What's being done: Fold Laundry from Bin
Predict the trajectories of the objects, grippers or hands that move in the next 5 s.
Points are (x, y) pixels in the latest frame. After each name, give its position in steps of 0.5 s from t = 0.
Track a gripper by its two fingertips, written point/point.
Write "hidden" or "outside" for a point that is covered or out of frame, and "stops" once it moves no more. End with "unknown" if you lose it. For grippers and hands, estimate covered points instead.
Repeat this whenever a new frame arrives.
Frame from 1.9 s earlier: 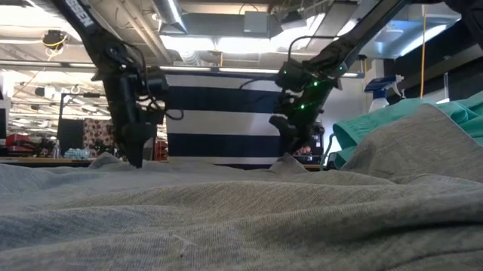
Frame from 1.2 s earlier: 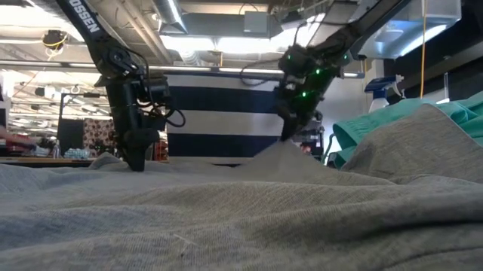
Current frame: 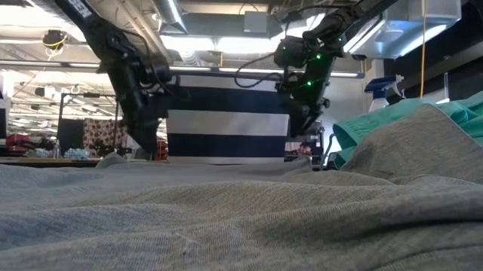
robot's left gripper: (151, 154)/(155, 154) (145, 151)/(150, 153) (140, 165)/(145, 168) (141, 166)/(146, 168) (144, 166)/(149, 168) (140, 164)/(146, 167) (139, 151)/(144, 155) (129, 145)/(135, 149) (123, 153)/(129, 158) (117, 148)/(122, 153) (126, 150)/(131, 155)
robot's right gripper: (293, 132)/(300, 129) (266, 142)/(272, 141) (260, 162)/(265, 161) (261, 161)/(266, 160) (263, 167)/(265, 166) (272, 164)/(272, 164) (268, 150)/(269, 150) (265, 137)/(265, 137) (272, 134)/(274, 133) (273, 133)/(279, 130) (265, 108)/(270, 108)

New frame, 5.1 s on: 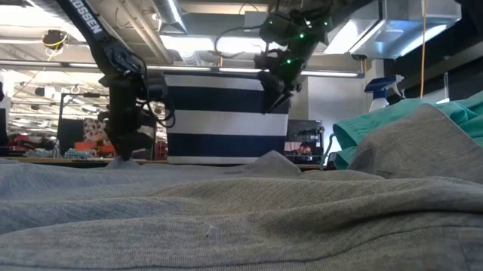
robot's left gripper: (123, 153)/(128, 158) (118, 140)/(123, 147) (128, 141)/(133, 147) (134, 146)/(138, 150) (126, 158)/(129, 163) (122, 153)/(124, 157) (124, 120)/(126, 124) (131, 111)/(132, 113) (87, 94)/(81, 93) outside outside
robot's right gripper: (262, 107)/(268, 107) (258, 105)/(263, 104) (260, 106)/(265, 105) (258, 106)/(263, 105) (260, 107)/(265, 106) (261, 108)/(266, 107) (271, 78)/(275, 79) (297, 66)/(297, 66) (359, 82)/(355, 86) (338, 62)/(336, 67) (282, 84)/(282, 90)

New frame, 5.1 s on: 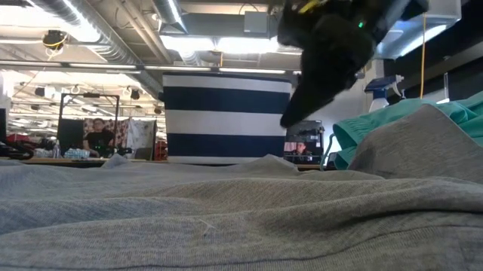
robot's right gripper: (281, 111)/(281, 114) (269, 130)/(270, 132) (260, 142)/(263, 142) (260, 165)/(264, 163) (264, 177)/(268, 174) (266, 178)/(271, 174) stops

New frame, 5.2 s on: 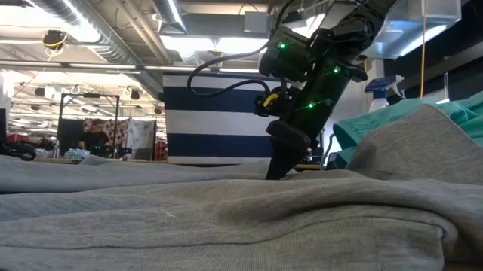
gray t-shirt: (252, 208) (252, 206) (252, 204) (252, 204) (252, 204) (252, 204) (249, 203) (246, 201) (248, 196) stops
robot's right gripper: (269, 179)/(274, 175) (269, 179)/(274, 175) (278, 182)/(282, 178) (278, 182)/(282, 178) (273, 181)/(278, 177) (272, 180)/(277, 176) (272, 180)/(277, 176) (272, 179)/(277, 175) (274, 176)/(279, 171) (273, 167)/(278, 163) (269, 128)/(273, 129)

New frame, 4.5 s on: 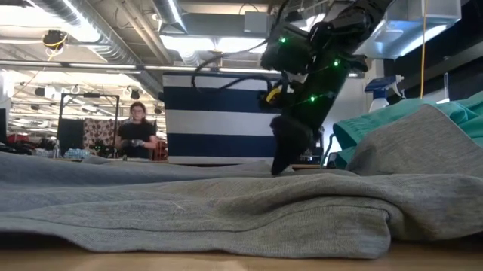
gray t-shirt: (248, 195) (248, 195) (248, 195) (248, 195) (248, 195) (248, 195) (248, 195) (248, 195) (255, 191) (264, 183) (271, 175)
robot's left gripper: outside outside (94, 68)/(76, 65) (124, 75)/(113, 75) (130, 72)/(118, 71) (131, 71)/(120, 70) (132, 71)/(121, 69) (137, 71)/(128, 70) (147, 74)/(139, 73) (213, 45)/(209, 43) (282, 39)/(275, 36)
robot's right gripper: (273, 167)/(278, 163) (269, 128)/(273, 129) (367, 98)/(363, 100) (408, 69)/(412, 75) (412, 100)/(418, 104) (407, 95)/(412, 103) (413, 97)/(417, 103) (406, 98)/(406, 98) (384, 71)/(384, 71) (357, 35)/(357, 35) outside

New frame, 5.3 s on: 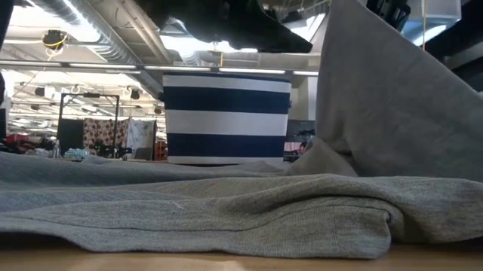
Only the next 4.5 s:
gray t-shirt: (273, 169) (275, 165) (270, 167) (270, 166) (270, 164) (245, 180) (239, 186) stops
robot's left gripper: (306, 41)/(300, 39) (317, 28)/(303, 21) (316, 20)/(301, 12) (304, 24)/(295, 20) (293, 12)/(292, 12) outside (215, 3)/(215, 3) (214, 5)/(214, 5) (217, 8)/(217, 8) (221, 13)/(221, 13)
robot's right gripper: outside outside outside outside outside (309, 43)/(302, 52) (307, 148)/(294, 141) (299, 158)/(281, 145) (290, 162)/(276, 142) (285, 157)/(271, 136)

